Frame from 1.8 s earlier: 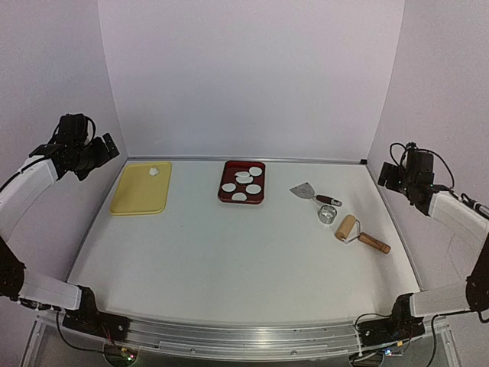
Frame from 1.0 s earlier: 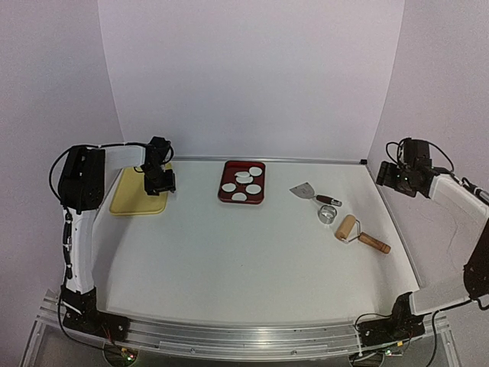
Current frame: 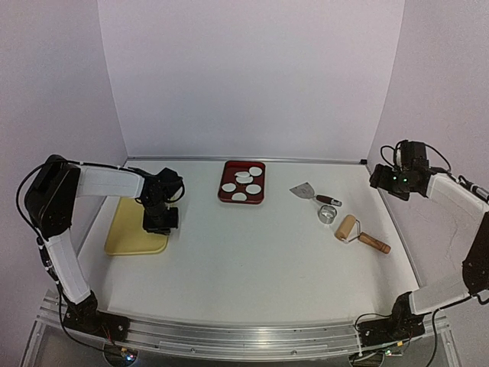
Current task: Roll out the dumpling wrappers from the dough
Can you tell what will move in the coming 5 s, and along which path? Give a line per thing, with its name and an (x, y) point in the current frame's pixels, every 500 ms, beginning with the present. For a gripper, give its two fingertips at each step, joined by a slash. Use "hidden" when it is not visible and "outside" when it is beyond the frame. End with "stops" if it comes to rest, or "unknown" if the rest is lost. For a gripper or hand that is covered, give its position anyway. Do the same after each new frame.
yellow tray: (140, 222) (167, 234) (194, 245) (216, 255) stops
wooden roller: (361, 235) (361, 234) (361, 233) (361, 232) (360, 232) (364, 224) (348, 204) (323, 190) (315, 194) (300, 188) (285, 180)
left gripper: (168, 233)/(172, 229) (196, 244)/(205, 241) (224, 254)/(238, 252) (246, 261)/(264, 261) (242, 258)/(260, 256) (253, 241)/(270, 239) (280, 215)/(300, 210) (297, 202)/(319, 193) (295, 205)/(313, 195) (289, 194)/(301, 187) (282, 181)/(288, 176)
right gripper: (371, 186)/(381, 190) (367, 197)/(379, 201) (364, 208)/(377, 211) (361, 218)/(373, 221) (356, 224)/(364, 225) (358, 215)/(363, 217) (341, 192)/(346, 194) (314, 178)/(318, 180) (305, 181)/(308, 184) (307, 176)/(315, 185) (312, 169)/(324, 186)

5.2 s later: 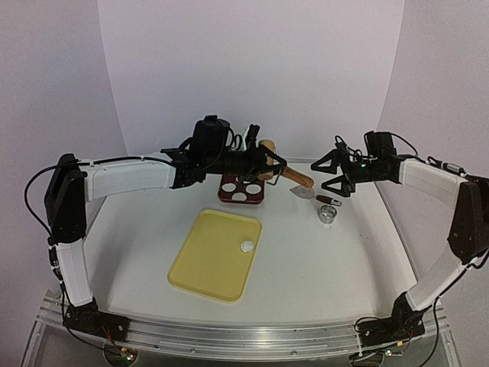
yellow tray: (216, 255) (216, 255) (216, 255) (216, 255) (216, 255) (216, 255) (216, 255) (215, 254) (219, 252) (229, 250) (238, 249)
white dough piece: (247, 246) (247, 246) (247, 246) (247, 246) (247, 246) (247, 246) (246, 246) (245, 244) (243, 239) (251, 236) (259, 234)
wooden roller: (283, 168) (290, 154) (294, 156) (293, 159) (295, 182) (296, 208) (273, 235) (269, 236) (264, 229) (257, 227) (252, 228)
left gripper: (282, 167)/(287, 164) (286, 153)/(290, 148) (287, 158)/(291, 154) (286, 162)/(290, 158) (242, 193)/(254, 190) (192, 227)/(212, 225) (185, 234)/(201, 233) (188, 245)/(193, 245) (186, 247)/(190, 244) (195, 247)/(199, 244) (203, 245)/(207, 243)
right gripper: (311, 167)/(322, 186) (313, 149)/(313, 172) (313, 151)/(313, 168) (312, 155)/(313, 165) (310, 175)/(313, 184) (309, 197)/(314, 206) (285, 222)/(292, 231) (279, 222)/(287, 231) (274, 215)/(280, 223) (266, 213)/(275, 221) (262, 213)/(270, 220)

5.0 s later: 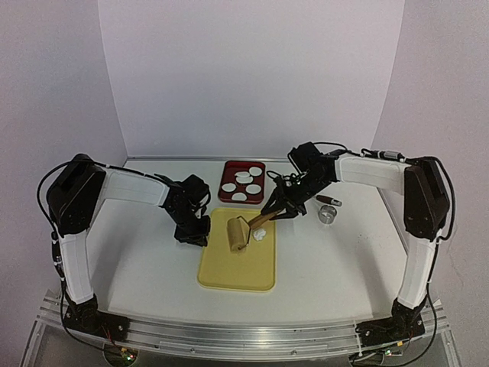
wooden roller: (252, 228) (272, 219) (279, 217) (278, 221) (276, 221) (275, 221) (273, 222) (274, 222) (278, 222) stops
right gripper: (261, 213)/(270, 220) (280, 203)/(288, 211) (287, 202)/(295, 209) (286, 206)/(294, 213) (284, 206)/(293, 213) (282, 206)/(291, 213) (280, 206)/(288, 213) (282, 207)/(291, 214) (285, 208)/(294, 215) (288, 209)/(296, 216) (289, 210)/(297, 217)

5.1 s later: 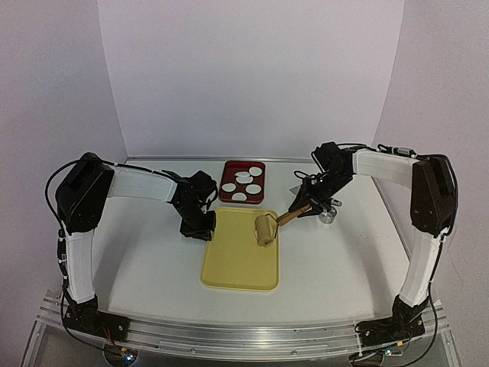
wooden roller: (280, 222) (279, 224) (278, 224) (276, 225) (275, 225) (273, 225) (269, 225) (265, 225) (262, 225) (263, 222) (274, 217)
left gripper: (208, 241)/(212, 238) (208, 241)/(212, 238) (208, 241)/(212, 238) (208, 241)/(212, 238) (208, 241)/(212, 238) (208, 241)/(212, 238) (208, 241)/(212, 238) (208, 241)/(212, 238) (208, 241)/(212, 237) (208, 237)/(212, 234) (209, 225)/(216, 223)
right gripper: (289, 210)/(297, 217) (288, 212)/(296, 219) (287, 213)/(295, 221) (286, 213)/(295, 222) (284, 213)/(293, 222) (283, 213)/(292, 222) (278, 213)/(288, 221) (274, 213)/(284, 221) (270, 211)/(280, 218) (271, 207)/(281, 214) (283, 201)/(293, 207)

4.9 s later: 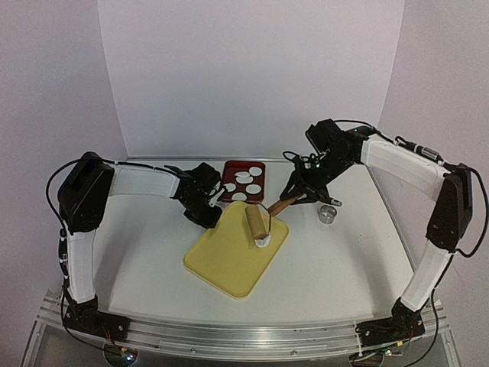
yellow tray: (236, 249) (237, 250) (237, 250) (238, 249) (248, 245) (258, 245) stops
white dough piece: (262, 240) (262, 241) (262, 241) (263, 240) (273, 241) (282, 246) (283, 249) stops
wooden roller: (270, 214) (283, 224) (280, 218) (282, 217) (283, 218) (285, 218) (291, 229) (290, 234) stops
left gripper: (212, 228)/(215, 225) (201, 222)/(216, 221) (178, 256)/(196, 248) (185, 260)/(195, 257) (195, 245)/(201, 242) (206, 234)/(210, 232) (201, 232)/(214, 234) (204, 242)/(215, 240) (205, 248)/(213, 246) stops
right gripper: (280, 198)/(290, 205) (290, 208)/(301, 211) (284, 204)/(296, 205) (286, 203)/(297, 204) (287, 204)/(298, 205) (289, 205)/(300, 205) (294, 213)/(305, 215) (292, 218)/(303, 219) stops

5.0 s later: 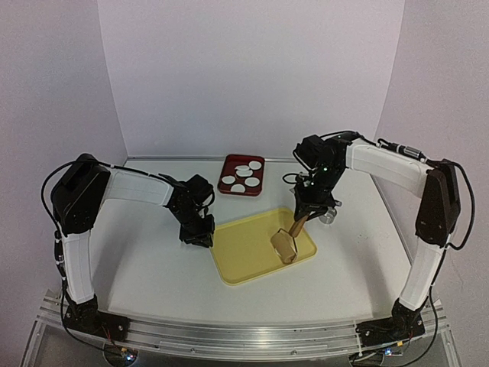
yellow tray: (261, 245) (261, 245) (261, 245) (257, 255) stops
white dough piece: (285, 249) (284, 249) (283, 248) (273, 268) stops
wooden roller: (291, 236) (284, 239) (277, 241) (258, 236) (267, 230) (277, 255) (279, 259) (280, 260) (282, 260) (285, 260) (288, 259)
left gripper: (209, 248)/(212, 245) (209, 247)/(212, 244) (209, 245)/(212, 243) (213, 235)/(217, 233) (207, 233)/(216, 233) (200, 245)/(213, 244) (205, 251)/(210, 247) stops
right gripper: (295, 219)/(306, 221) (289, 222)/(300, 224) (283, 224)/(294, 227) (266, 219)/(277, 223) (278, 210)/(289, 216) (286, 236)/(297, 241) (287, 242)/(298, 248) (288, 244)/(299, 249) (292, 244)/(302, 250) (295, 244)/(305, 250) (298, 244)/(308, 251)

